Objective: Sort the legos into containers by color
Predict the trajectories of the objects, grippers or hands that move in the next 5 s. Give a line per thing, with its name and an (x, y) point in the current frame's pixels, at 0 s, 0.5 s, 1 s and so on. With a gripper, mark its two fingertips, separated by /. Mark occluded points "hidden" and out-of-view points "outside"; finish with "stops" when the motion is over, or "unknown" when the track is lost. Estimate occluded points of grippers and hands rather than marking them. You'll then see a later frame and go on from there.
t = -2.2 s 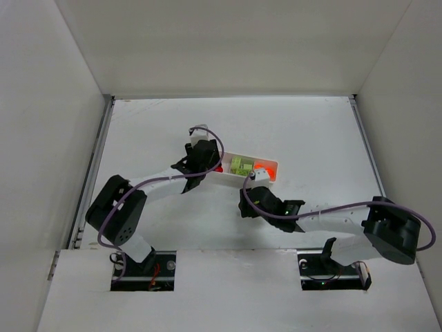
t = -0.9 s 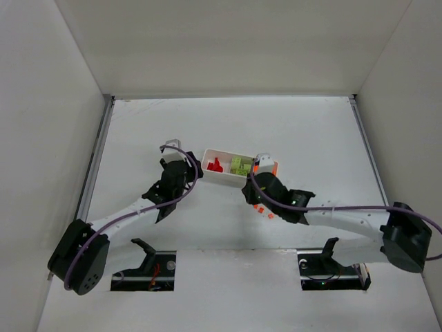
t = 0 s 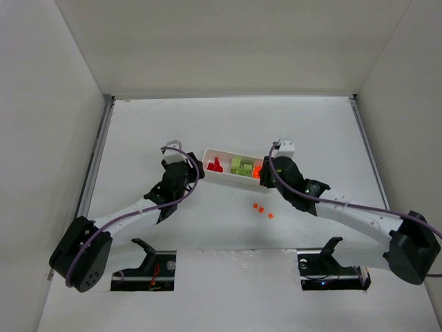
robot's right gripper: (260, 172)/(267, 172) (254, 212)/(265, 209) (254, 213)/(263, 210) (257, 209)/(261, 208) (260, 194)/(263, 193) (258, 164)/(268, 163) (250, 200)/(259, 197) (251, 208)/(258, 206) (248, 206)/(255, 205) (248, 202)/(255, 201) (251, 200)/(258, 199)

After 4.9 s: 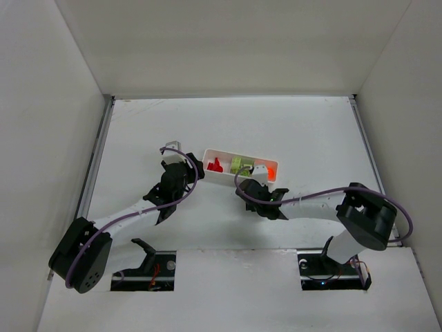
robot's right gripper: (250, 200)/(256, 199) (251, 198)/(261, 197) (253, 196)/(258, 196) (253, 194)/(257, 194) (264, 171)/(269, 171) (265, 184)/(272, 184) (265, 211)/(275, 212) (266, 213)/(273, 214) (261, 215)/(268, 215) (262, 218)/(265, 218) (262, 213)/(265, 213)

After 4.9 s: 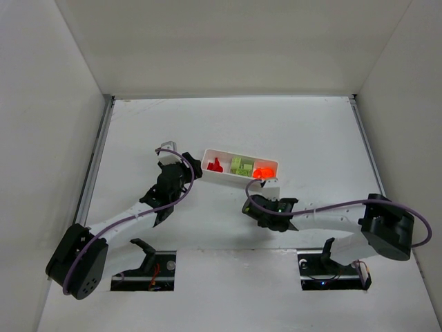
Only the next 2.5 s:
robot's left gripper: (184, 164)/(198, 161) (183, 164)/(197, 160) (181, 166)/(198, 161) (168, 167)/(191, 158) (151, 178)/(173, 165) unknown
robot's right gripper: (263, 218)/(265, 217) (264, 177)/(267, 177) (261, 163)/(270, 164) (282, 173)/(284, 174) (290, 176)/(302, 182) unknown

